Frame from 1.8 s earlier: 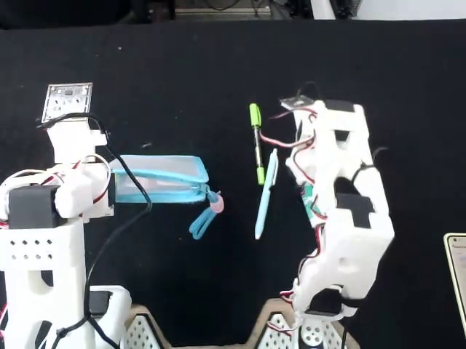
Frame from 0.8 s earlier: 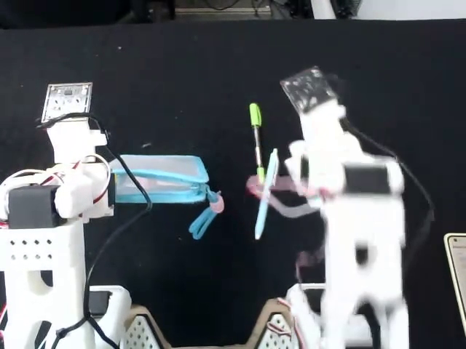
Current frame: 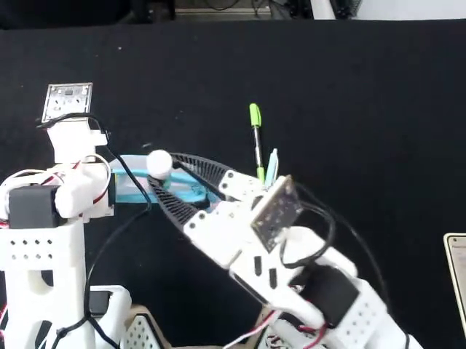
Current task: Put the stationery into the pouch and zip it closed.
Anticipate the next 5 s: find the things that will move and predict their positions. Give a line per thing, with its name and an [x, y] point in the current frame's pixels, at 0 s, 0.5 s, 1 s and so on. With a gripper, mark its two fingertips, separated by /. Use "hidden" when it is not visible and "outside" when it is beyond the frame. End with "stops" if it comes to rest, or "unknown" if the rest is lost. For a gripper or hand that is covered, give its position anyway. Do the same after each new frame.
green and white glue stick: [162, 171] [151, 177] hidden hidden hidden hidden hidden hidden hidden hidden hidden
light blue pen: [267, 193] [267, 193] [267, 193] [267, 193] [267, 193] [267, 193] [267, 194] [271, 196] [280, 200] [288, 204] [291, 207]
right gripper: [148, 177]/[170, 154] [138, 186]/[153, 163] [150, 187]/[177, 149] [217, 178]/[221, 156] [297, 167]/[268, 169] [288, 164]/[262, 166] [284, 163]/[264, 164] [283, 163]/[267, 165] [283, 164]/[271, 167] [283, 166]/[274, 168] [285, 169]/[277, 172]

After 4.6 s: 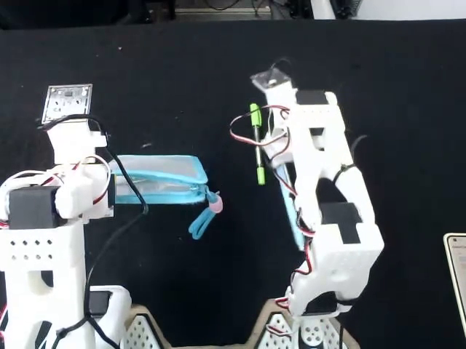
light blue pen: [290, 204] [292, 207] [294, 209] [295, 207] [269, 193] [221, 174] [206, 177] [191, 181] [178, 182] [167, 184] [162, 185]
right gripper: [283, 166]/[275, 169] [286, 169]/[278, 172] [287, 173]/[279, 176] [285, 169]/[277, 173] [255, 156]/[256, 154] [204, 149]/[220, 136] [188, 162]/[203, 147] [173, 174]/[186, 159] [161, 183]/[173, 167] [163, 189]/[171, 177] [188, 166]/[203, 151]

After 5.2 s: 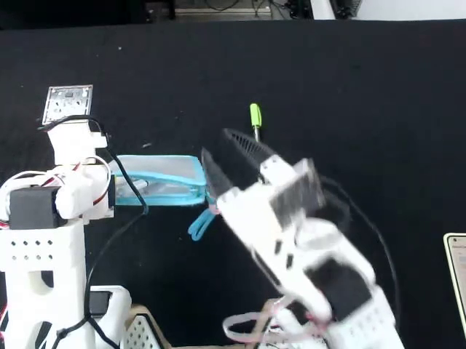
green-capped marker: [258, 144] [258, 144] [258, 144] [258, 144] [263, 148] [278, 158] [292, 168] [300, 175] [297, 204] [290, 230] [291, 237]
right gripper: [203, 148]/[224, 130] [229, 134]/[233, 123] [256, 119]/[243, 116] [269, 115]/[250, 116] [268, 123]/[256, 125] [277, 130]/[267, 133] [287, 137]/[277, 141] [292, 144]/[283, 148] [291, 170]/[281, 173] [288, 192]/[279, 195] [284, 199]/[275, 203]

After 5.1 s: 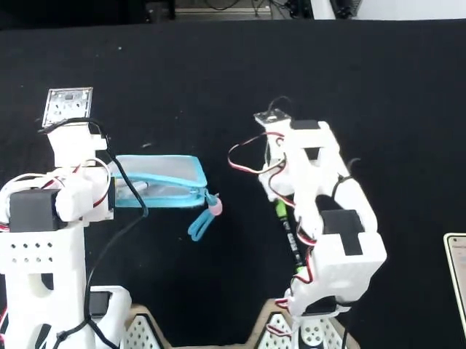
mesh pouch with blue zipper: [157, 181] [157, 181] [157, 181] [157, 181] [157, 181] [157, 181] [156, 180] [143, 167] [160, 177] [165, 184] [165, 184]
green-capped marker: [291, 237] [281, 214] [227, 161] [188, 185] [160, 184] [171, 190] [164, 187] [148, 173] [163, 180] [169, 189] [169, 189]
left gripper: [108, 180]/[115, 180] [108, 180]/[115, 180] [108, 180]/[115, 180] [108, 180]/[115, 180] [108, 180]/[115, 180] [108, 180]/[115, 180] [106, 178]/[113, 178] [95, 183]/[102, 183] [113, 180]/[121, 181] [117, 180]/[125, 181] [117, 180]/[125, 181]
right gripper: [282, 200]/[274, 204] [267, 162]/[257, 167] [212, 158]/[229, 144] [170, 185]/[182, 165] [137, 184]/[151, 162] [148, 198]/[164, 164] [129, 218]/[139, 194] [130, 205]/[131, 192] [143, 201]/[151, 183] [151, 224]/[162, 197] [157, 255]/[174, 214]

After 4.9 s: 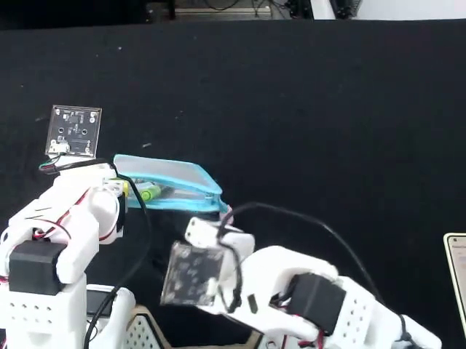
right gripper: [149, 256]/[166, 216] [189, 251]/[205, 206] [199, 237]/[216, 202] [209, 224]/[226, 199] [218, 214]/[235, 198] [202, 218]/[221, 202] [229, 208]/[239, 199] [218, 214]/[231, 202] [212, 216]/[225, 202] [221, 199]/[227, 190] [216, 178]/[221, 167]

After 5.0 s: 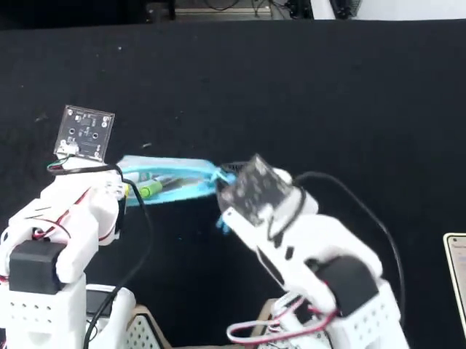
mesh pouch with blue zipper: [165, 179] [147, 162] [149, 160] [151, 157] [153, 149] [149, 155] [139, 163] [129, 171] [124, 171] [128, 159] [131, 149]
green-capped marker: [167, 184] [161, 166] [148, 164] [144, 159] [147, 149] [145, 157] [135, 165] [126, 173] [122, 172] [126, 158] [130, 147]
left gripper: [119, 183]/[127, 185] [100, 145]/[115, 142] [63, 129]/[100, 122] [35, 137]/[73, 128] [96, 137]/[125, 137] [90, 150]/[104, 148] [103, 167]/[116, 167] [116, 183]/[128, 185] [123, 191]/[134, 193] [121, 183]/[131, 186] [119, 177]/[129, 180]
right gripper: [216, 178]/[221, 167] [198, 157]/[204, 147] [194, 151]/[201, 142] [194, 150]/[201, 142] [195, 150]/[201, 142] [194, 155]/[200, 146] [180, 169]/[187, 159] [167, 182]/[173, 171] [157, 191]/[163, 179] [154, 192]/[159, 181] [151, 193]/[156, 182]

